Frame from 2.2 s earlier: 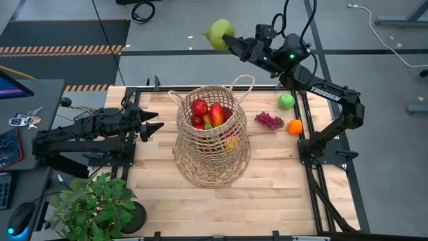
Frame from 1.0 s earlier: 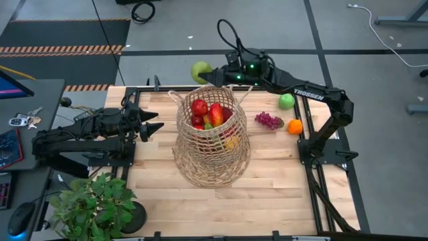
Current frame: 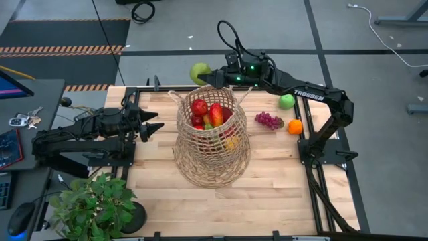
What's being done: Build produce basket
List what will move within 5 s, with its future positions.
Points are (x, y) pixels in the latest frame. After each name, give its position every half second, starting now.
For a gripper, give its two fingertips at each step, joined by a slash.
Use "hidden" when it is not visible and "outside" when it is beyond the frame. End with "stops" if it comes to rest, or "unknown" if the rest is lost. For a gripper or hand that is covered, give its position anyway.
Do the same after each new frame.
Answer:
green pear: (200, 74) (201, 80) (200, 81) (203, 79) (207, 77) (209, 78) (205, 90) (201, 102) (201, 113) (204, 122) (204, 122)
robot's right gripper: (198, 76)/(204, 74) (199, 83)/(205, 78) (199, 90)/(202, 73) (203, 91)/(204, 72) (202, 90)/(206, 71) (205, 80)/(217, 77) (204, 95)/(214, 93) (195, 113)/(205, 104) (201, 118)/(208, 105) (211, 111)/(218, 96) (239, 67)/(252, 56)

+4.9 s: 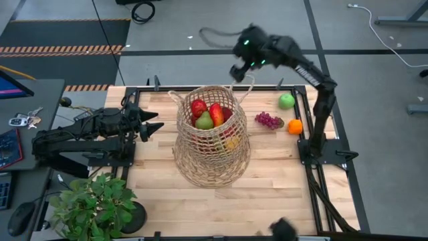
green apple: (286, 101) (286, 101) (286, 101) (286, 101) (286, 101) (270, 102) (243, 98) (243, 97) (246, 96) (249, 94) (250, 81)
robot's right gripper: (231, 73)/(242, 61) (260, 58)/(274, 50) (267, 76)/(282, 73) (273, 98)/(288, 94) (276, 104)/(290, 98) (267, 111)/(280, 105) (251, 97)/(263, 92) (236, 92)/(246, 86) (237, 102)/(247, 95) (242, 97)/(251, 90) (254, 58)/(264, 56)

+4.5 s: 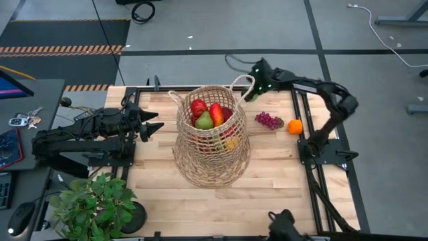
green apple: (249, 94) (250, 81) (251, 69) (252, 56) (217, 74) (204, 83) (202, 107) (207, 102) (214, 112) (222, 123) (219, 145)
robot's right gripper: (242, 97)/(251, 90) (254, 58)/(264, 56) (276, 31)/(271, 31) (245, 54)/(246, 44) (208, 84)/(209, 63) (197, 92)/(198, 72) (196, 116)/(196, 98) (201, 110)/(204, 93) (205, 103)/(209, 87) (219, 114)/(225, 101) (239, 115)/(243, 100)

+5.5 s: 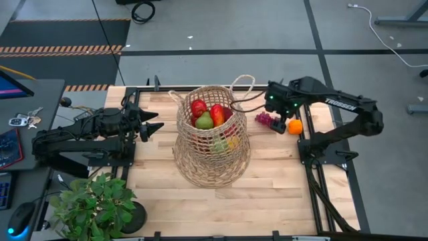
orange: (295, 127) (295, 127) (295, 127) (285, 135) (271, 145) (270, 137) (269, 137) (271, 138) (271, 136) (262, 116) (251, 92)
robot's right gripper: (273, 128)/(279, 113) (282, 124)/(297, 119) (285, 118)/(302, 118) (282, 125)/(297, 125) (268, 127)/(281, 125) (262, 142)/(265, 129) (265, 142)/(268, 127) (268, 146)/(271, 131) (268, 145)/(271, 132) (252, 137)/(255, 124) (240, 102)/(241, 92)

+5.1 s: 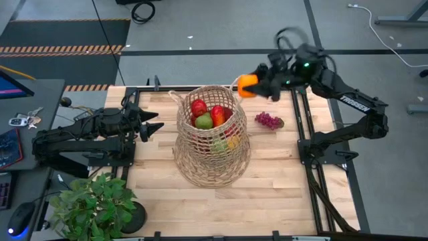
orange: (248, 86) (252, 76) (234, 67) (224, 61) (209, 78) (212, 100) (215, 103) stops
robot's right gripper: (241, 90)/(239, 81) (250, 76)/(241, 69) (225, 66)/(232, 57) (213, 63)/(227, 48) (199, 85)/(206, 69) (208, 110)/(208, 95) (209, 105)/(213, 88) (236, 81)/(244, 67) (263, 90)/(275, 79) (259, 115)/(269, 106) (258, 121)/(265, 112)

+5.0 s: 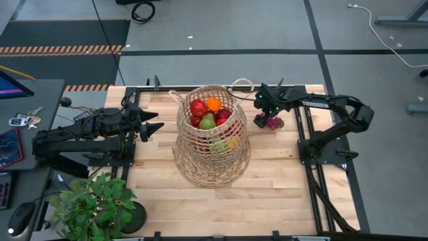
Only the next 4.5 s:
purple grape bunch: (270, 122) (269, 124) (269, 125) (271, 124) (266, 106) (259, 81) (259, 68) (233, 66) (209, 75) (198, 104)
robot's right gripper: (258, 121)/(266, 111) (260, 128)/(267, 118) (261, 128)/(266, 120) (264, 128)/(267, 124) (257, 115)/(260, 113) (264, 69)/(259, 66) (260, 61)/(255, 59) (227, 71)/(227, 59) (200, 68)/(202, 58) (197, 106)/(195, 99)

